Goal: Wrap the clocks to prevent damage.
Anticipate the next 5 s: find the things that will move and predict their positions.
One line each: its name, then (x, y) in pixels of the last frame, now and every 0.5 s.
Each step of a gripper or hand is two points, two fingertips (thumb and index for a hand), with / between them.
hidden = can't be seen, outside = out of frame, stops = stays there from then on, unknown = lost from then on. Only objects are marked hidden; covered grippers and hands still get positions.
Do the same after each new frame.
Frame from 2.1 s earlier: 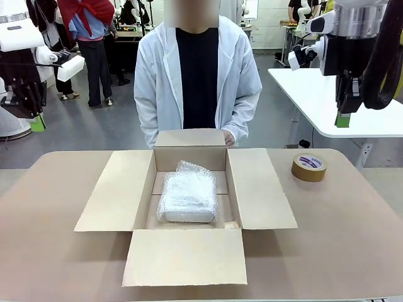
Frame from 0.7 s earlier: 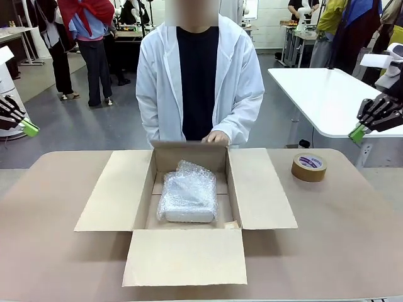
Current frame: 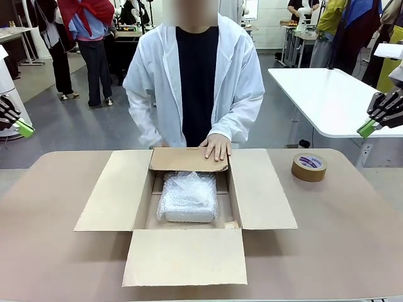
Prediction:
hand on the left: (169, 148)/(165, 155) (173, 124)/(169, 133) (154, 201)/(137, 220) (150, 204)/(136, 231) (158, 168)/(153, 198) (175, 175)/(158, 198) (180, 177)/(162, 196) (181, 178)/(164, 194) stops
hand on the right: (200, 146)/(207, 157) (200, 147)/(207, 158) (200, 147)/(207, 158) (199, 147)/(207, 158) (199, 145)/(207, 155) (201, 136)/(210, 142) outside outside outside outside outside
robot's right gripper: (360, 135)/(360, 136) (361, 135)/(361, 135) (361, 135)/(361, 135) (361, 135)/(361, 135) (361, 135)/(361, 135) (361, 135)/(361, 135) (361, 135)/(361, 135) (361, 135)/(361, 135) (361, 135)/(361, 135) (347, 150)/(347, 151) (319, 174)/(319, 175)

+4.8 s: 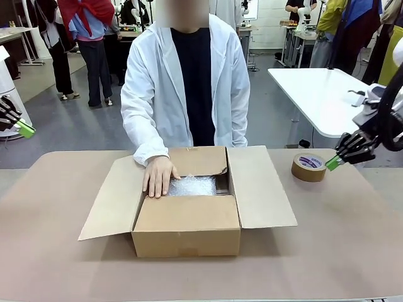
robot's right gripper: (329, 168)/(329, 168) (307, 178)/(307, 178) (307, 178)/(307, 178) (295, 187)/(295, 187) (283, 194)/(283, 194) (273, 198)/(274, 198) (266, 183)/(266, 183) (261, 173)/(261, 173) (259, 168)/(259, 168) (246, 171)/(246, 172) (233, 173)/(234, 173)

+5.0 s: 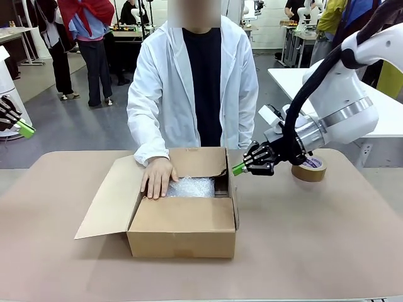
hand on the left: (177, 181)/(163, 196) (178, 181)/(164, 196) (179, 182)/(165, 196) (179, 172)/(168, 184) (179, 146)/(174, 155) outside outside outside outside outside outside
robot's left gripper: (32, 136)/(32, 136) (32, 136)/(32, 136) (32, 136)/(32, 136) (32, 136)/(32, 136) (32, 136)/(32, 136) (32, 136)/(32, 136) (35, 139)/(35, 139) (62, 175)/(63, 175) (85, 194)/(85, 194) (95, 197)/(95, 197) (103, 178)/(103, 178)
robot's right gripper: (233, 173)/(234, 173) (222, 170)/(222, 170) (216, 179)/(216, 179) stops

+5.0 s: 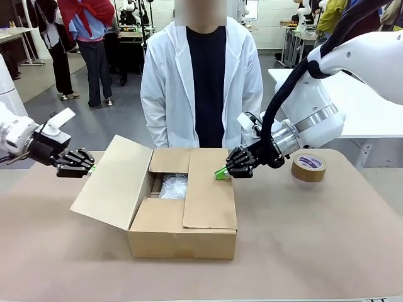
brown tape roll: (309, 167) (309, 167) (309, 167) (309, 167) (304, 164) (257, 141) (203, 117) (191, 115) (189, 130) (187, 141) (185, 151)
hand on the left: outside outside outside outside outside outside (197, 102)/(198, 118) (190, 101)/(190, 106) (180, 125)/(183, 130) (179, 164)/(179, 171) (177, 202)/(176, 212)
hand on the right: outside outside (230, 148)/(236, 155) (275, 153)/(285, 157) (289, 161)/(301, 161) (252, 139)/(259, 139) (208, 113)/(209, 118) (198, 110)/(198, 117) (194, 123)/(196, 130) (190, 129)/(195, 138) (186, 136)/(194, 145)
robot's left gripper: (103, 178)/(103, 178) (131, 162)/(131, 162) (147, 173)/(147, 173) (153, 180)/(153, 180) stops

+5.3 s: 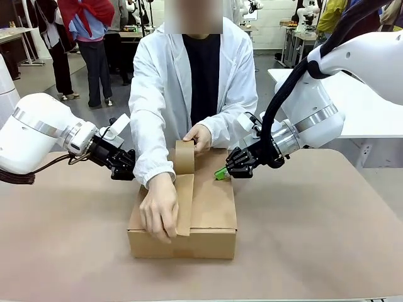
brown tape roll: (184, 157) (184, 161) (184, 162) (184, 159) (187, 140) (190, 126) (189, 138) (189, 148) (189, 148) (189, 148) (218, 137)
hand on the left: (176, 225)/(174, 237) (177, 231)/(174, 246) (198, 228)/(184, 245) (204, 224)/(187, 245) (205, 221)/(187, 244) (205, 219)/(186, 242) (205, 220)/(187, 245) (205, 218)/(190, 244) (208, 184)/(201, 206) (198, 144)/(204, 156) (195, 149)/(202, 156)
hand on the right: (184, 140)/(194, 149) (183, 143)/(195, 154) (183, 144)/(195, 156) (186, 138)/(193, 149) (189, 121)/(195, 132) (188, 109)/(196, 119) (188, 125)/(196, 133) (189, 138)/(196, 144) (189, 138)/(196, 145) (190, 138)/(196, 145) (213, 126)/(220, 135)

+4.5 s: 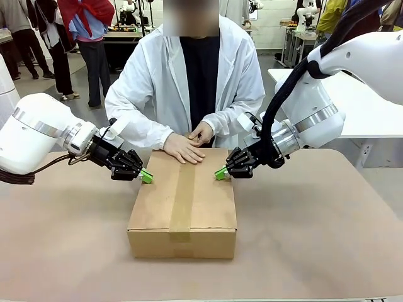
cardboard box: (184, 203) (184, 203) (184, 203) (184, 203) (184, 203) (184, 203) (184, 203) (184, 203) (184, 203) (184, 201) (187, 172)
brown tape roll: (189, 148) (218, 137) (268, 155) (298, 167) stops
hand on the left: (198, 144)/(204, 156) (195, 149)/(202, 156) (193, 149)/(201, 157) (188, 149)/(191, 157) (181, 148)/(178, 155) outside outside (165, 132)/(161, 137) (157, 140)/(154, 151) (152, 146)/(145, 162) (159, 126)/(151, 139)
hand on the right: (190, 138)/(196, 145) (213, 126)/(220, 135) (259, 145)/(269, 151) (286, 157)/(298, 160) outside outside outside (234, 130)/(238, 135) (231, 139)/(235, 149) (222, 145)/(231, 160) (221, 125)/(230, 138)
robot's left gripper: (152, 180)/(152, 180) (152, 180)/(152, 180) (152, 180)/(152, 180) (152, 180)/(152, 180) (152, 180)/(152, 180) (142, 172)/(142, 172) (90, 126)/(90, 126) (81, 116)/(81, 116) (81, 116)/(81, 116) (81, 116)/(81, 116) (73, 123)/(85, 109)
robot's right gripper: (216, 177)/(216, 177) (216, 177)/(216, 177) (216, 177)/(216, 177) (216, 177)/(216, 177) (216, 177)/(216, 177) (222, 168)/(222, 168) (257, 140)/(257, 141) (273, 130)/(273, 130) (269, 132)/(269, 132) (269, 132)/(269, 132) (279, 126)/(281, 144)

